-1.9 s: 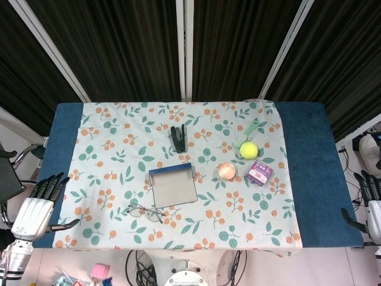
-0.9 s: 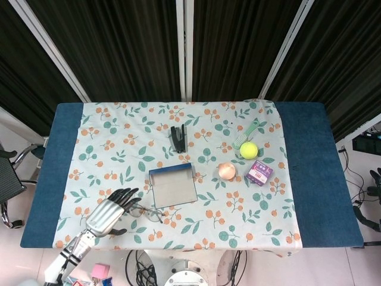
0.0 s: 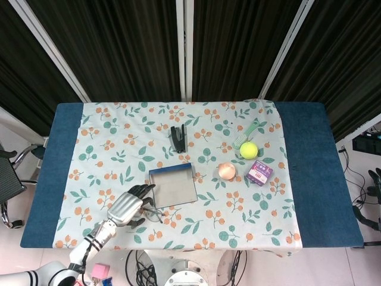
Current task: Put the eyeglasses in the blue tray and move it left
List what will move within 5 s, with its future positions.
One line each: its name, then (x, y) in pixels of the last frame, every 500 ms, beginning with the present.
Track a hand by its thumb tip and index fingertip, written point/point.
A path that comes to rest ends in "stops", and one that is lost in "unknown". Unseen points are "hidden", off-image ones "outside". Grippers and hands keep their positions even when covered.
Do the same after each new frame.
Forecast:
thin-framed eyeglasses: (146, 213) (146, 213) (146, 213) (151, 208) (170, 199) (176, 185) (173, 177) (170, 173) stops
left robot hand: (145, 219)/(153, 206) (146, 214)/(149, 208) (146, 212)/(148, 209) (150, 207)/(152, 204) (169, 199)/(171, 195) (175, 186)/(177, 181) (172, 178)/(173, 173) (168, 173)/(170, 169) (169, 174)/(172, 168) (169, 175)/(174, 154) (172, 180)/(179, 161)
right robot hand: (354, 206)/(369, 170) (353, 206)/(367, 170) (354, 206)/(369, 172) (354, 207)/(369, 172) (361, 208)/(376, 174) (365, 207)/(380, 175) stops

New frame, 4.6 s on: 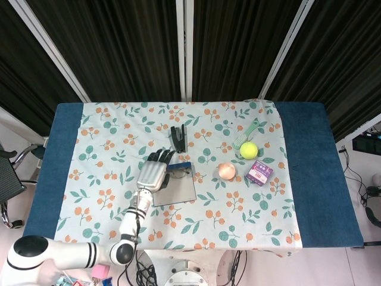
thin-framed eyeglasses: (170, 173) (171, 174) (171, 176) (171, 177) (171, 177) (171, 177) (171, 175) (171, 173) (170, 176) (159, 180) (133, 184)
blue folding tray case: (172, 184) (172, 184) (172, 184) (172, 184) (172, 184) (172, 184) (171, 181) (170, 176) (171, 178) (160, 180) (133, 183)
left robot hand: (168, 175)/(175, 151) (172, 181)/(179, 163) (174, 182)/(180, 166) (172, 194)/(179, 173) (169, 207)/(177, 182) (169, 207)/(176, 187) (167, 201)/(173, 185) (165, 193)/(169, 182) (166, 187)/(170, 179) (152, 186)/(155, 177) (124, 185)/(128, 175)

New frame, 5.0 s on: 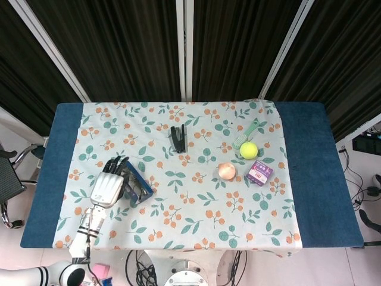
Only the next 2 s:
left robot hand: (124, 185)/(128, 175) (129, 185)/(134, 174) (133, 183)/(139, 173) (139, 179)/(147, 162) (138, 177)/(148, 152)

